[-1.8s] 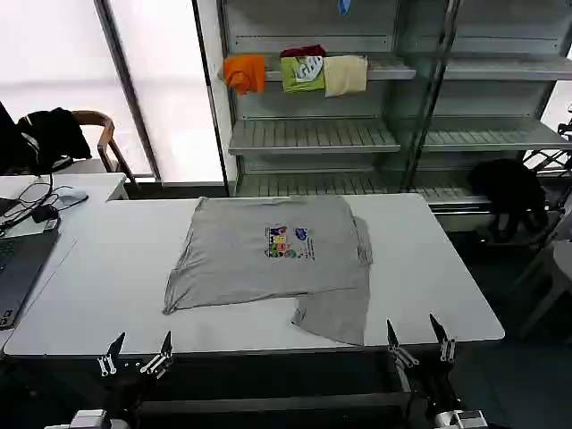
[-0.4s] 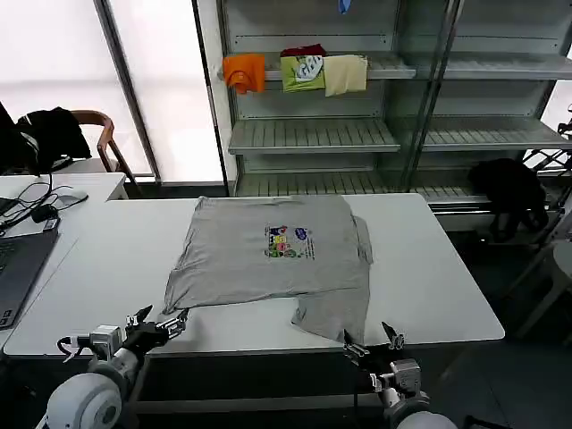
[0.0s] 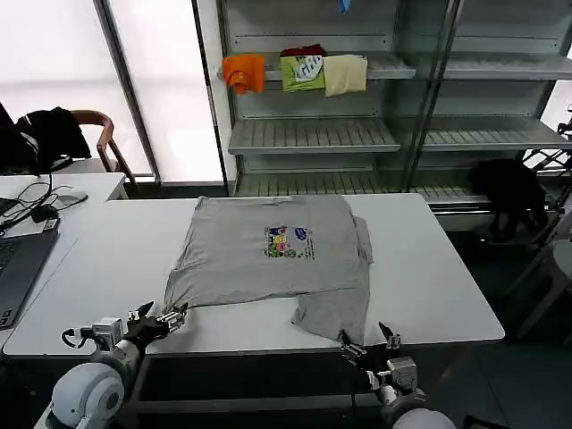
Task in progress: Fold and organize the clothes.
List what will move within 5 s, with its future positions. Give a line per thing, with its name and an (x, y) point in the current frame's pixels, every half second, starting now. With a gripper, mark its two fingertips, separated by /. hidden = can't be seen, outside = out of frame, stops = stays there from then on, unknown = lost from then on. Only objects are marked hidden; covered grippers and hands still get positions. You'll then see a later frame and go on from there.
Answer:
grey printed polo shirt: (279, 256) (279, 256) (279, 255) (277, 251) (276, 240) (275, 231) stops
robot's left gripper: (168, 300)/(177, 301) (174, 303)/(175, 303) (174, 297)/(174, 297) (176, 271)/(177, 271) (191, 227)/(192, 227) (184, 219)/(185, 219) (176, 226)/(204, 223) (162, 218)/(191, 216) (167, 245)/(196, 245) (174, 252)/(200, 252) (189, 251)/(189, 251)
robot's right gripper: (350, 323)/(361, 320) (350, 322)/(350, 322) (354, 306)/(354, 306) (360, 264)/(360, 264) (360, 216)/(360, 216) (357, 210)/(357, 210) (346, 214)/(373, 207) (363, 209)/(391, 203) (357, 241)/(384, 236) (345, 253)/(369, 247) (351, 253)/(355, 252)

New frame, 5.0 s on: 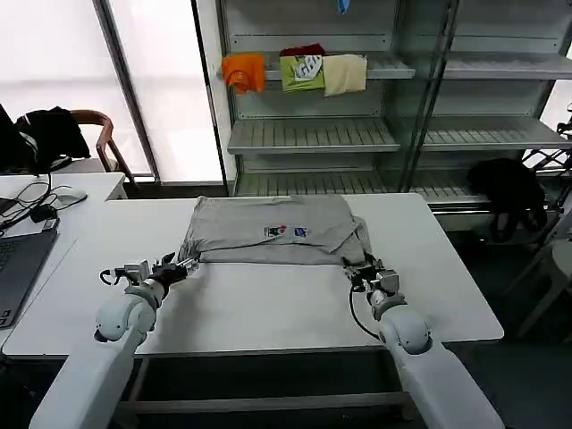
grey printed polo shirt: (276, 231) (276, 231) (276, 231) (277, 232) (279, 233) (280, 233) (280, 233) (277, 248) (275, 267) (272, 286) (271, 289)
robot's left gripper: (189, 251)/(189, 251) (191, 253)/(191, 253) (192, 252)/(192, 252) (184, 254)/(184, 254) (167, 254)/(194, 257) (184, 254)/(184, 254) (187, 255)/(187, 255) (173, 255)/(173, 255) (165, 295)/(165, 295) (147, 329)/(156, 328) (117, 340)/(156, 337)
robot's right gripper: (351, 253)/(355, 252) (354, 254)/(354, 254) (355, 255)/(355, 255) (353, 259)/(353, 259) (354, 258)/(354, 258) (354, 257)/(354, 257) (354, 255)/(354, 255) (357, 260)/(357, 260) (357, 295)/(357, 295) (364, 325)/(364, 325) (357, 341)/(386, 328)

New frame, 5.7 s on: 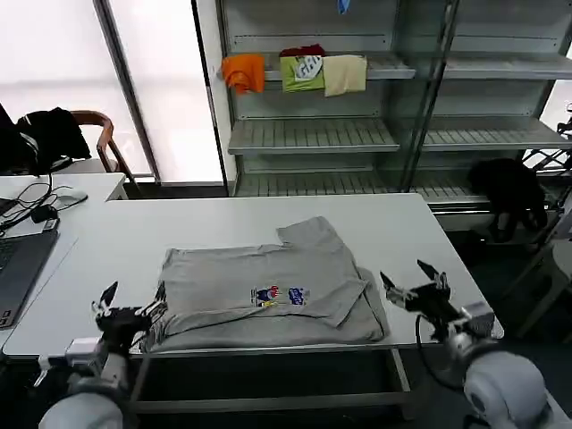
grey printed polo shirt: (269, 292) (269, 292) (269, 292) (269, 292) (268, 291) (267, 291) (266, 292) (265, 295) (264, 297) (264, 303) (264, 306)
robot's left gripper: (126, 276)/(165, 276) (162, 240)/(193, 240) (171, 234)/(199, 236) (163, 244)/(190, 246) (171, 254)/(172, 254) (176, 255)/(176, 255) (176, 237)/(176, 237) (169, 237)/(169, 237) (164, 259)/(164, 259) (165, 278)/(165, 278) (153, 292)/(180, 294)
robot's right gripper: (377, 250)/(408, 241) (329, 214)/(354, 206) (312, 217)/(334, 208) (309, 226)/(329, 216) (319, 229)/(319, 229) (320, 235)/(320, 235) (322, 219)/(322, 219) (326, 205)/(326, 205) (331, 227)/(331, 227) (340, 258)/(340, 258) (339, 279)/(360, 270)

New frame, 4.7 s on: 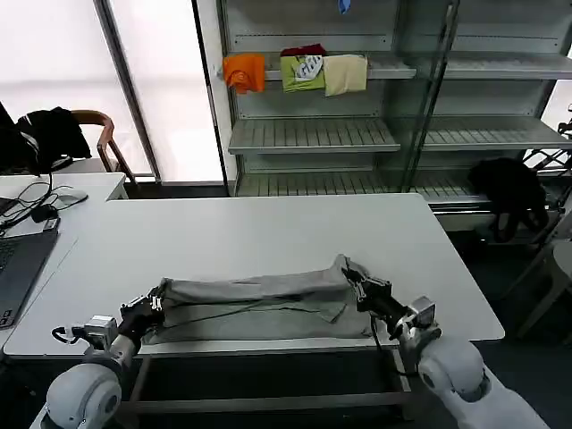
grey printed polo shirt: (264, 306) (265, 307) (265, 307) (265, 307) (265, 307) (265, 307) (245, 306) (212, 304) (186, 302) (191, 300) (213, 302)
robot's left gripper: (166, 283)/(167, 283) (149, 298)/(182, 301) (124, 285)/(158, 294) (128, 276)/(164, 281) (137, 299)/(171, 295) (156, 311)/(165, 309) (173, 312)/(173, 312) (153, 296)/(153, 296) (63, 263)/(63, 263) (151, 256)/(151, 256) (230, 270)/(232, 271)
robot's right gripper: (343, 269)/(343, 269) (339, 281)/(368, 272) (356, 277)/(387, 271) (377, 260)/(411, 253) (421, 263)/(459, 259) (433, 266)/(473, 261) (436, 266)/(476, 261) (435, 262)/(476, 258) (433, 259)/(474, 255) stops

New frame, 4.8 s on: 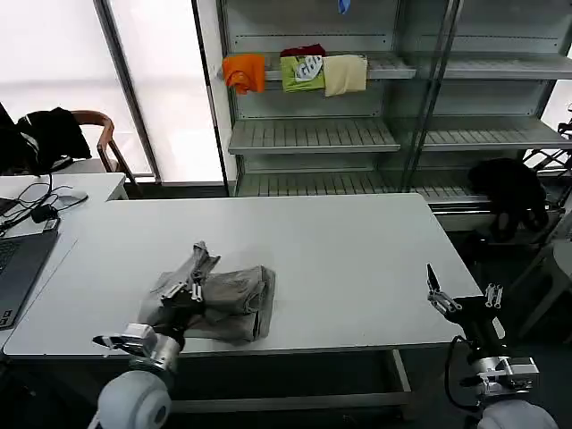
grey printed polo shirt: (210, 301) (216, 302) (217, 304) (217, 305) (217, 305) (217, 305) (219, 305) (201, 297) (155, 278) (109, 259) (177, 284)
robot's left gripper: (206, 265)/(207, 265) (232, 270)/(263, 274) (255, 275)/(288, 282) (217, 271)/(251, 276) (158, 280)/(190, 280) (154, 295)/(184, 292) (181, 299)/(181, 299) (182, 296)/(182, 296) (122, 259)/(122, 259) (121, 229)/(121, 229) (211, 268)/(240, 279)
robot's right gripper: (431, 260)/(472, 256) (430, 259)/(471, 254) (426, 258)/(467, 254) (427, 260)/(468, 255) (427, 259)/(468, 254) (426, 261)/(467, 256) (425, 261)/(466, 256) (423, 259)/(463, 254) (417, 256)/(457, 250) stops

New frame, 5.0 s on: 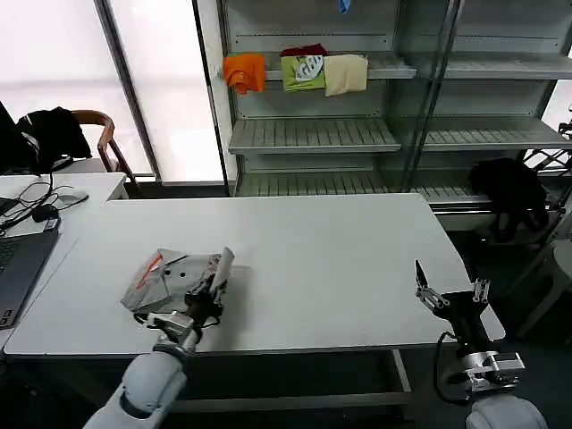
grey printed polo shirt: (177, 284) (192, 286) (192, 286) (192, 286) (191, 286) (191, 285) (212, 283) (249, 279) (285, 275) stops
robot's left gripper: (211, 268)/(240, 279) (240, 238)/(273, 250) (189, 235)/(226, 245) (173, 251)/(209, 259) (172, 262)/(207, 271) (173, 264)/(208, 273) (172, 266)/(207, 274) (174, 267)/(209, 275) (174, 268)/(209, 277) (176, 274)/(211, 282) (154, 280)/(189, 284)
robot's right gripper: (419, 256)/(459, 250) (406, 254)/(444, 248) (316, 258)/(347, 251) (245, 269)/(274, 264) (225, 281)/(239, 279) (230, 281)/(230, 281) (244, 272)/(244, 272) (293, 260)/(299, 260) (333, 257)/(359, 259) (380, 237)/(411, 238) (422, 271)/(461, 271)

